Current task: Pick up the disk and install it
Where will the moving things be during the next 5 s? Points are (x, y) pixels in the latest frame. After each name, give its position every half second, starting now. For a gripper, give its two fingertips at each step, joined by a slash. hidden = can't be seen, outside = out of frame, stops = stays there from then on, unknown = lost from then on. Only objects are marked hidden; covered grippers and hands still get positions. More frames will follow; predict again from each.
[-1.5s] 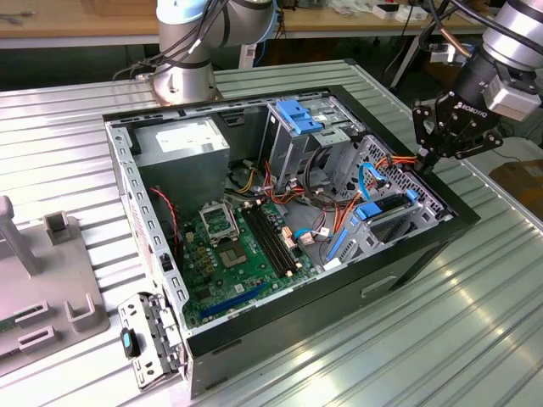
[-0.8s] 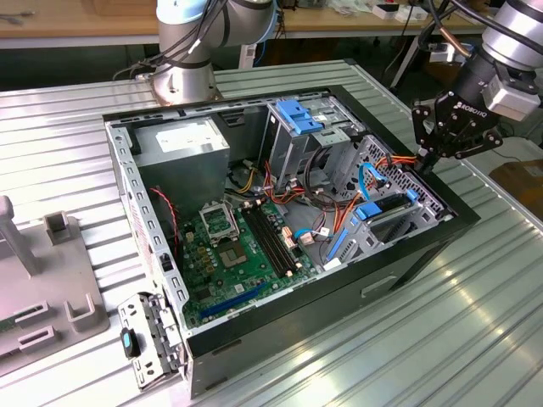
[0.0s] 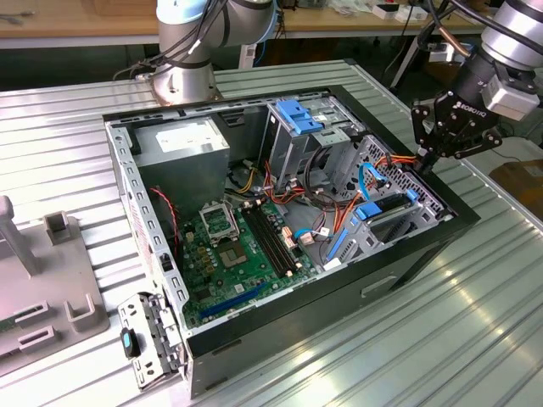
black SATA power connector: (419, 169) (419, 169) (418, 169) (417, 169) (416, 168) (412, 169) (407, 170) (406, 170) stops
gripper: (420, 164)/(424, 166) (420, 164)/(424, 166) (419, 165)/(423, 166) (418, 164)/(423, 166) (417, 164)/(421, 165) (412, 167)/(416, 168) (408, 168)/(412, 170) (406, 169)/(410, 170) stops

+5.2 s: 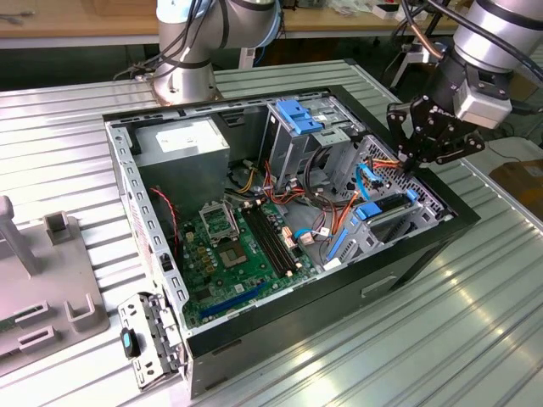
black SATA power connector: (402, 170) (401, 171) (399, 172) (397, 173) (394, 174) (391, 175) stops
gripper: (402, 170)/(407, 172) (402, 170)/(406, 172) (400, 171)/(405, 172) (399, 171)/(403, 173) (396, 172)/(400, 174) (391, 174)/(395, 176) (390, 175)/(394, 176) (390, 175)/(394, 177) stops

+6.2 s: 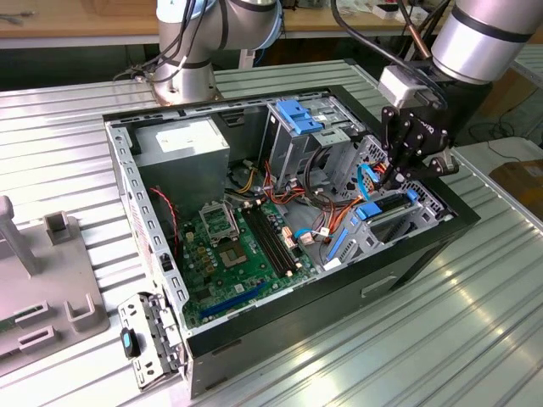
black SATA power connector: (385, 181) (385, 181) (384, 181) (383, 182) (383, 183) (383, 183) (383, 184) (382, 186) (382, 189) stops

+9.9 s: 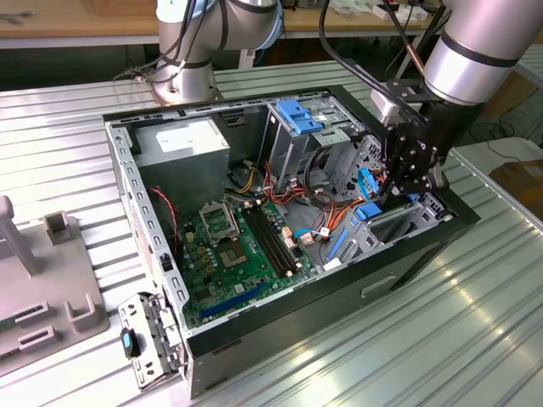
gripper: (387, 194)/(389, 198) (386, 194)/(389, 199) (386, 190)/(392, 200) (390, 183)/(397, 193) (394, 179)/(401, 189) (400, 175)/(406, 185) (399, 176)/(405, 186) stops

